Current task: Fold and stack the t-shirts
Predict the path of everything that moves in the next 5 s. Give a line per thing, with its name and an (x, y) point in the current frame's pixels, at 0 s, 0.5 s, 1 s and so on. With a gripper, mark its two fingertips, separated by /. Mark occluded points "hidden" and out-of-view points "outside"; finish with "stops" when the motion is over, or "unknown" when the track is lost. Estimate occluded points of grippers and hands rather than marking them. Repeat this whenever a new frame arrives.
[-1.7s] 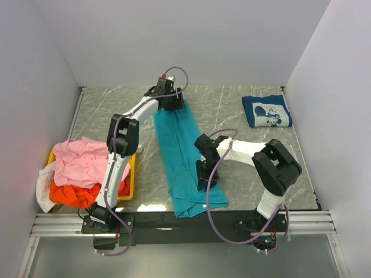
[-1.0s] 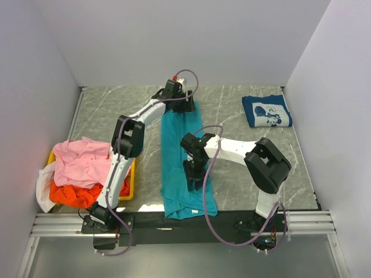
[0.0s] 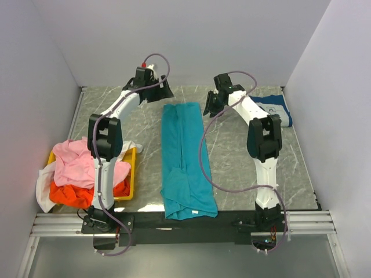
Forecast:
teal t-shirt: (186, 165) (186, 165) (186, 165) (186, 165) (186, 165) (187, 163) (188, 158) (186, 149) (187, 154) (187, 158) (187, 164)
robot's left gripper: (161, 99)/(174, 96) (162, 110)/(173, 106) (161, 111)/(171, 108) (163, 110)/(170, 107) (166, 108)/(167, 108) (166, 106)/(166, 106) (170, 101)/(170, 101) (168, 90)/(168, 90) (168, 102)/(168, 102) (167, 113)/(167, 113) (165, 128)/(165, 128)
robot's right gripper: (204, 115)/(210, 116) (198, 107)/(204, 110) (194, 104)/(201, 109) (194, 106)/(199, 109) (194, 107)/(194, 107) (200, 106)/(200, 106) (198, 100)/(198, 100) (199, 87)/(199, 87) (201, 105)/(201, 105) (204, 116)/(204, 116) (204, 133)/(204, 133)

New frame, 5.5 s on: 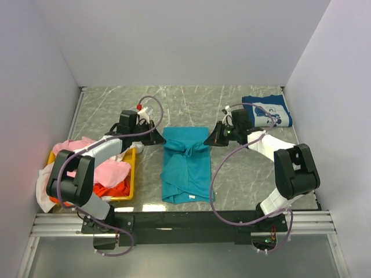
robot's left gripper: (165, 141)/(165, 141) (163, 163)/(171, 163) (168, 146)/(177, 146) (172, 153)/(181, 151) (173, 162)/(181, 161) (170, 164)/(179, 162) (169, 164)/(179, 162) (176, 123)/(187, 122) (161, 127)/(172, 124) (159, 135)/(170, 131) (162, 135)/(169, 132)
robot's right gripper: (204, 143)/(204, 143) (206, 159)/(215, 161) (203, 146)/(212, 146) (191, 153)/(198, 153) (192, 163)/(198, 163) (195, 166)/(200, 166) (197, 165)/(203, 165) (203, 138)/(211, 139) (206, 132)/(214, 134) (205, 134)/(213, 136) (203, 133)/(207, 135)

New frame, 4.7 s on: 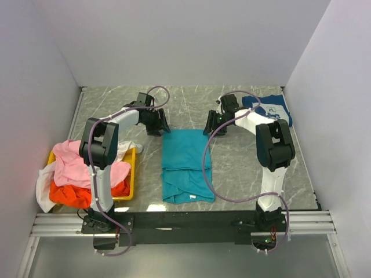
teal t-shirt: (187, 167) (187, 166) (187, 164) (187, 155) (189, 139) (187, 135) (187, 144) (187, 151) (188, 154) (188, 158) (188, 160)
robot's left gripper: (161, 135)/(170, 131) (163, 134)/(168, 132) (166, 133)/(166, 133) (167, 124)/(167, 124) (169, 107)/(169, 107) (169, 108)/(169, 108) (164, 121)/(164, 121) (164, 138)/(164, 138) (165, 153)/(165, 153) (164, 159)/(164, 159) (159, 169)/(166, 168)
robot's right gripper: (204, 133)/(211, 135) (204, 133)/(206, 134) (203, 132)/(203, 132) (202, 121)/(202, 121) (202, 107)/(202, 107) (205, 107)/(205, 107) (208, 124)/(208, 124) (209, 139)/(209, 139) (209, 149)/(209, 149) (209, 155)/(209, 155) (208, 162)/(211, 162)

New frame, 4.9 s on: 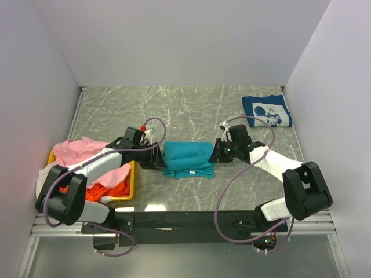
teal t-shirt: (188, 160) (188, 160) (188, 160) (188, 160) (189, 160) (189, 160) (189, 160) (189, 161) (189, 161) (190, 162) (196, 152)
robot's left gripper: (160, 168)/(167, 167) (165, 140)/(174, 139) (172, 148)/(180, 147) (171, 156)/(179, 155) (171, 157)/(179, 156) (171, 153)/(180, 151) (167, 148)/(177, 147) (161, 159)/(172, 158) (166, 160)/(170, 160) (168, 162)/(169, 161) (163, 158)/(173, 156)
robot's right gripper: (209, 161)/(210, 161) (211, 164)/(218, 164) (200, 154)/(206, 154) (197, 165)/(203, 165) (198, 176)/(204, 175) (197, 170)/(205, 169) (207, 150)/(218, 152) (205, 156)/(214, 158) (201, 155)/(209, 158) (200, 160)/(202, 161) (207, 150)/(207, 150)

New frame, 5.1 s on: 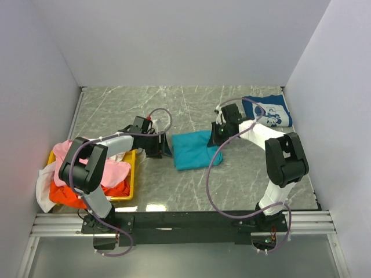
teal t-shirt: (197, 150) (214, 134) (231, 121) (248, 107) (254, 100) (260, 101) (261, 106) (263, 107) (266, 107) (269, 108) (271, 109)
robot's left gripper: (161, 157)/(171, 155) (153, 152)/(164, 149) (154, 151)/(164, 149) (154, 153)/(164, 150) (154, 153)/(164, 150) (154, 153)/(164, 151) (153, 155)/(163, 152) (153, 158)/(163, 155) (154, 159)/(164, 157) (155, 159)/(166, 157) (152, 147)/(163, 145)
robot's right gripper: (209, 146)/(209, 146) (226, 129)/(226, 129) (248, 119)/(248, 119) (262, 101)/(262, 101) (262, 90)/(262, 90) (270, 94)/(270, 94) (269, 102)/(269, 102) (275, 101)/(275, 101) (282, 102)/(282, 102) (274, 104)/(289, 104) (281, 97)/(299, 100)

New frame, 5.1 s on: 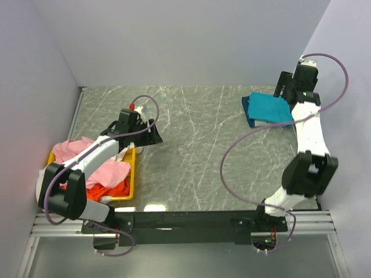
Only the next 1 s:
robot's left gripper: (150, 143)/(162, 141) (140, 138)/(153, 134) (130, 145)/(144, 139)
robot's right gripper: (280, 92)/(299, 97) (232, 124)/(247, 128) (209, 146)/(223, 148)

